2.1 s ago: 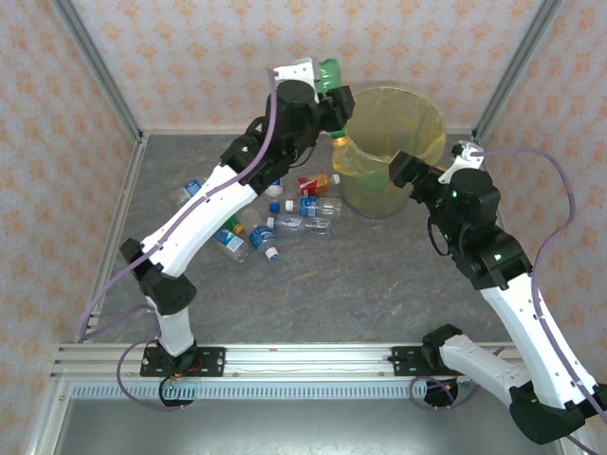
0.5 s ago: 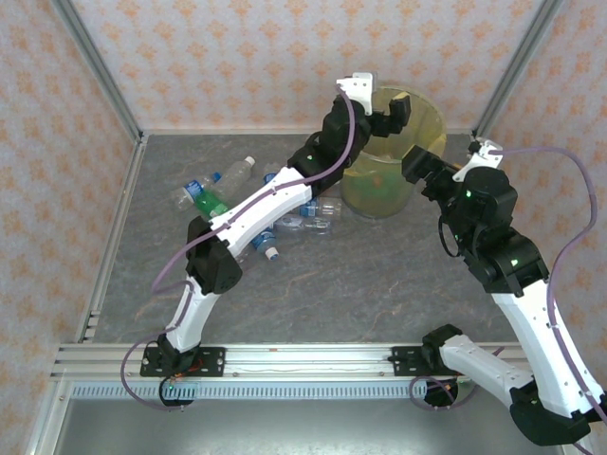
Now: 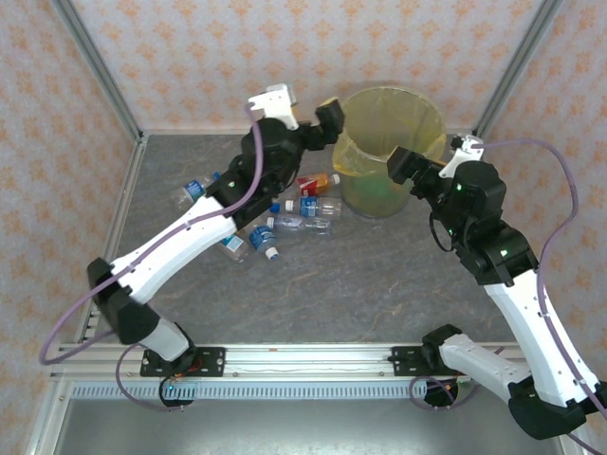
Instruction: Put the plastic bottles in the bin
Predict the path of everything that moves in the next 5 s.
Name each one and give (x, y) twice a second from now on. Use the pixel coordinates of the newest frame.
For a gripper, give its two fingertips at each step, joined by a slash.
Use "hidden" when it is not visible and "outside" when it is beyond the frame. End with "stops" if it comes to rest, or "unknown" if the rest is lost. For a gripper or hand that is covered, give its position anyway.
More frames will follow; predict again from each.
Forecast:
green bottle with yellow cap: (381, 185) (398, 164) (398, 165) (398, 165) (398, 165) (398, 165) (398, 165) (398, 165) hidden hidden hidden
clear bottle with red and blue label: (226, 240) (226, 240) (226, 240) (226, 240) hidden hidden hidden (194, 210) (233, 177) (295, 171) (329, 182)
robot's left gripper: (293, 106)/(332, 99) (226, 190)/(255, 173) (215, 233)/(235, 215) (218, 243)/(235, 228) (217, 251)/(235, 235) (220, 254)/(239, 238) (221, 256)/(233, 246) (208, 237)/(221, 227) (235, 200)/(252, 196) (288, 190)/(305, 195) (313, 194)/(330, 202)
robot's right gripper: (399, 150)/(434, 163) (382, 157)/(416, 167) (373, 162)/(406, 171) (376, 164)/(408, 172) (375, 164)/(408, 171) (375, 164)/(409, 171) (375, 164)/(408, 171) (369, 165)/(399, 172) (350, 151)/(377, 156) (327, 144)/(345, 147) (317, 148)/(328, 149)

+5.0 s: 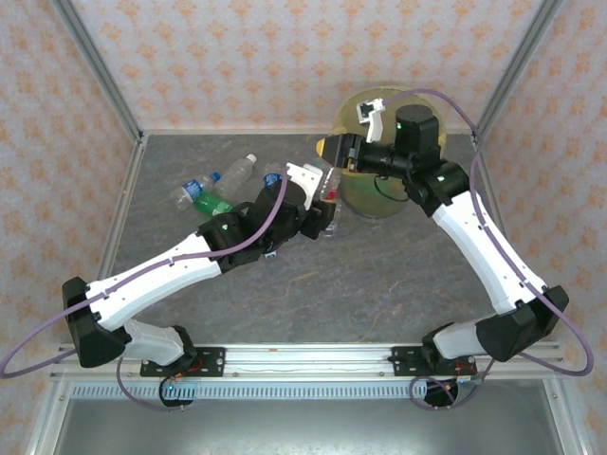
clear bottle with red and blue label: (329, 182) (334, 182) (375, 138) (396, 123) (387, 136) (379, 144) stops
blue-label bottle with white cap: (264, 230) (264, 230) (264, 230) (264, 230) (264, 230) (264, 230) (264, 230) (264, 230) (263, 229) (261, 217) (272, 183)
robot's left gripper: (313, 194)/(330, 202) (309, 192)/(336, 205) (273, 174)/(312, 180) (247, 181)/(285, 178) (239, 186)/(277, 182) (233, 197)/(267, 188) (244, 246)/(267, 235) (260, 255)/(278, 247) (262, 257)/(276, 251) (264, 247)/(272, 244) (271, 211)/(280, 210)
robot's right gripper: (317, 148)/(328, 149) (325, 147)/(332, 148) (383, 101)/(391, 105) (420, 86)/(429, 92) (406, 81)/(434, 99) (399, 90)/(430, 108) (390, 105)/(421, 120) (387, 114)/(418, 128) (388, 113)/(419, 127) (382, 119)/(411, 131) (378, 115)/(404, 125)

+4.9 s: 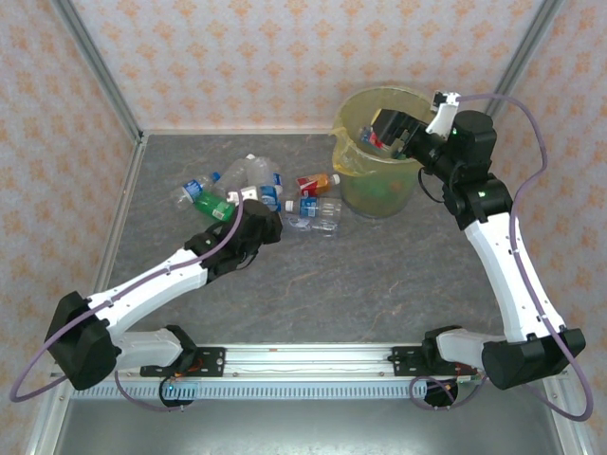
blue-label bottle with white cap: (266, 190) (298, 156) (317, 163) (333, 169) (340, 170) (371, 146) (402, 120) (399, 134) (394, 147) stops
robot's left gripper: (266, 220)/(275, 218) (293, 187)/(303, 188) (317, 192)/(326, 195) (322, 196)/(331, 200) (318, 195)/(337, 203) (298, 187)/(336, 198) (288, 190)/(327, 199) (283, 188)/(322, 195) (288, 190)/(327, 199) (268, 184)/(306, 184) (220, 213)/(242, 198)
robot's right gripper: (377, 115)/(404, 125) (358, 125)/(376, 129) (325, 143)/(342, 144) (324, 148)/(343, 149) (328, 145)/(343, 147) (369, 117)/(386, 124) (412, 91)/(432, 103) (410, 95)/(431, 107) (398, 98)/(433, 113) (405, 97)/(440, 112) (379, 110)/(413, 121)

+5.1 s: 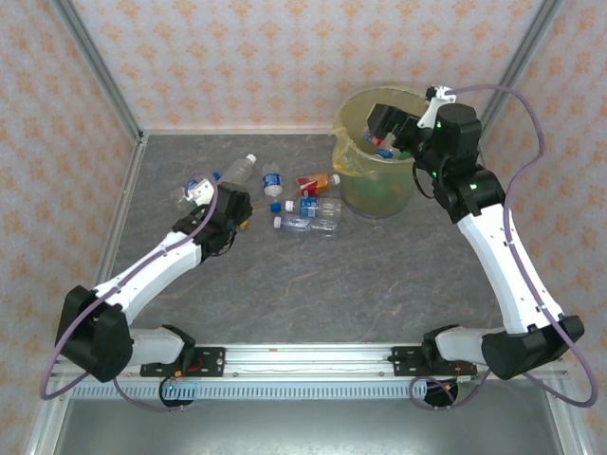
green bottle with yellow cap: (219, 209) (219, 209) (219, 209) (220, 209) (223, 207) (223, 205) (223, 202) (232, 190) (256, 173) (280, 156) (300, 143)
robot's left gripper: (218, 217)/(238, 201) (234, 228)/(251, 214) (236, 228)/(252, 215) (234, 225)/(248, 213) (227, 231)/(241, 220) (227, 230)/(241, 220) (229, 230)/(236, 225) (239, 213)/(247, 209) (259, 182)/(269, 181) (283, 175)/(292, 177) (290, 176)/(298, 179)
robot's right gripper: (377, 109)/(411, 120) (377, 106)/(410, 116) (384, 109)/(419, 119) (382, 111)/(418, 120) (380, 114)/(416, 123) (380, 114)/(416, 123) (380, 115)/(416, 123) (377, 116)/(412, 123) (363, 115)/(394, 124) (303, 109)/(333, 118) (286, 122)/(311, 131)

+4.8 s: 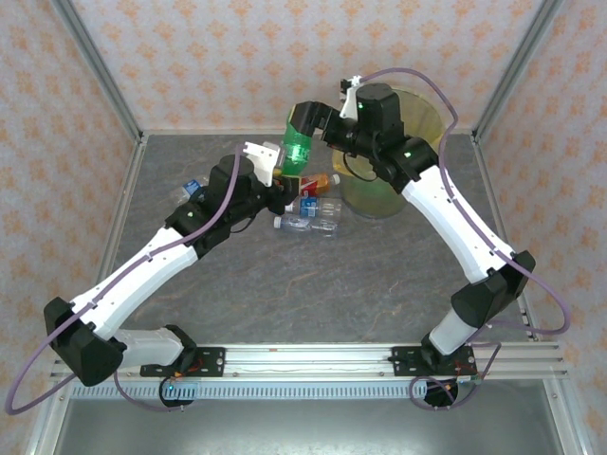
green bottle with yellow cap: (295, 146) (308, 139) (322, 132) (346, 125) (370, 119) (371, 140) (368, 151) stops
robot's left gripper: (288, 175)/(297, 178) (294, 171)/(302, 175) (288, 159)/(318, 172) (284, 151)/(318, 164) (280, 150)/(315, 161) (278, 148)/(313, 159) (273, 147)/(308, 156) (227, 164)/(260, 156) (174, 182)/(198, 161) (176, 174)/(200, 157) (182, 196)/(206, 179)
robot's right gripper: (293, 116)/(320, 126) (286, 128)/(305, 134) (310, 114)/(324, 121) (379, 84)/(393, 94) (375, 95)/(391, 104) (354, 107)/(388, 119) (362, 102)/(397, 115) (367, 96)/(402, 111) (359, 94)/(392, 109) (356, 96)/(390, 110) (355, 102)/(389, 115)

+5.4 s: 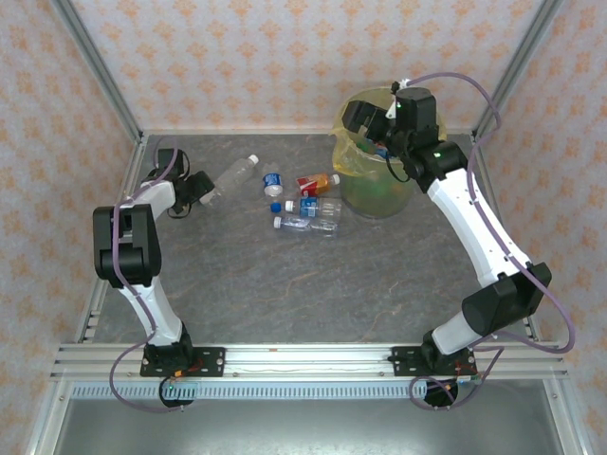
blue-label bottle with blue cap: hidden (194, 188) (197, 188) (200, 182) (204, 170) (209, 157) (231, 155) (265, 160) (287, 164) (295, 164) (303, 162)
robot's left gripper: (185, 201)/(205, 186) (192, 209)/(213, 196) (191, 209)/(212, 197) (189, 199)/(210, 188) (194, 205)/(210, 197) (190, 184)/(206, 175) (250, 161)/(268, 160) (278, 168)/(295, 174) (283, 174)/(300, 181) (284, 174)/(302, 183) (268, 164)/(301, 177)
robot's right gripper: (351, 111)/(383, 123) (352, 109)/(384, 121) (351, 108)/(384, 120) (353, 106)/(385, 118) (356, 107)/(389, 119) (358, 103)/(387, 118) (333, 103)/(353, 115) (286, 118)/(303, 123) (285, 127)/(299, 131) (289, 127)/(297, 129) (349, 107)/(356, 111)

